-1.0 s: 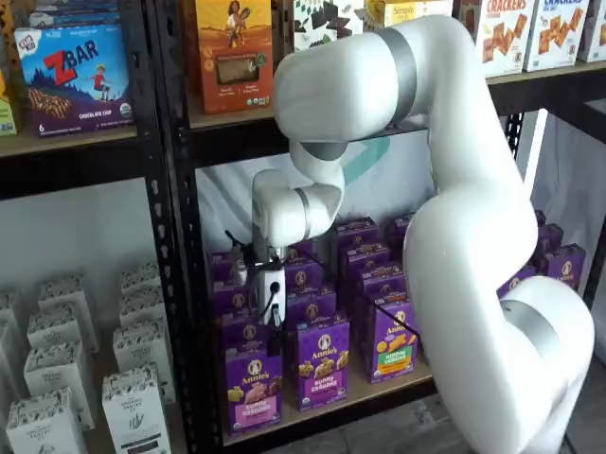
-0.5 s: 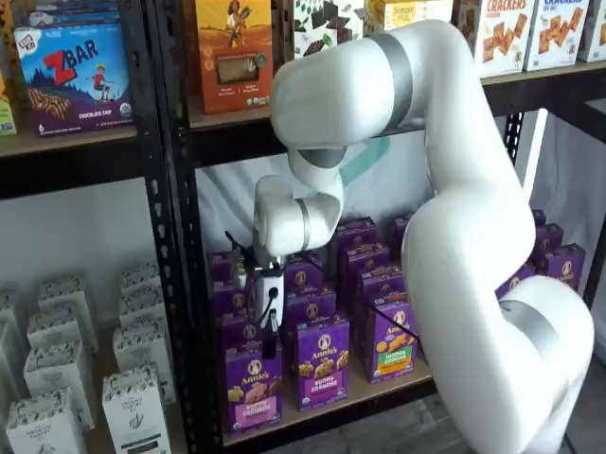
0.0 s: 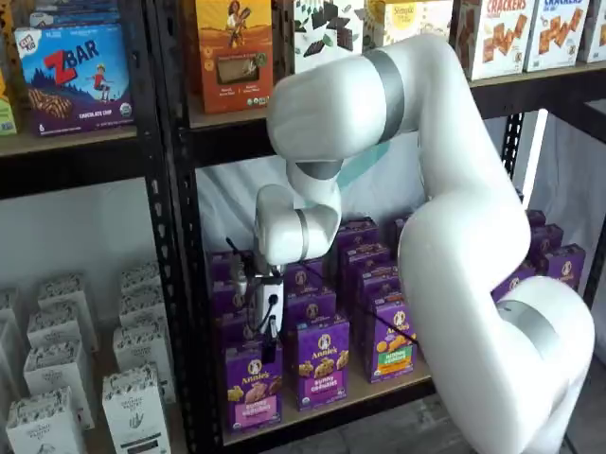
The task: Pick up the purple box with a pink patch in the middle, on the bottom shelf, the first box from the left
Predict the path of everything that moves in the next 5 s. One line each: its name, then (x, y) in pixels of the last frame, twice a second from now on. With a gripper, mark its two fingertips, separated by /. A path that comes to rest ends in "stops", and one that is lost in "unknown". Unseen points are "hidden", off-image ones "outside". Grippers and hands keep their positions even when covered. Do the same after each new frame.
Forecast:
robot gripper: (268, 362)/(260, 340) (269, 365)/(260, 342) (269, 369)/(260, 346) (270, 373)/(260, 350) (270, 376)/(260, 353) (269, 378)/(259, 356) (267, 378)/(260, 360) (266, 378)/(260, 365) stops

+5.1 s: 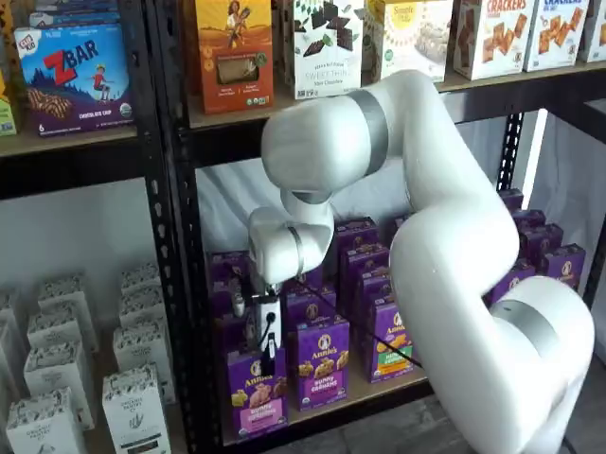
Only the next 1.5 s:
purple box with pink patch: (258, 393) (268, 396) (284, 389) (294, 381)
robot gripper: (268, 376)/(264, 366) (278, 377)/(275, 368) (295, 369)/(291, 359) (305, 360)/(300, 351)

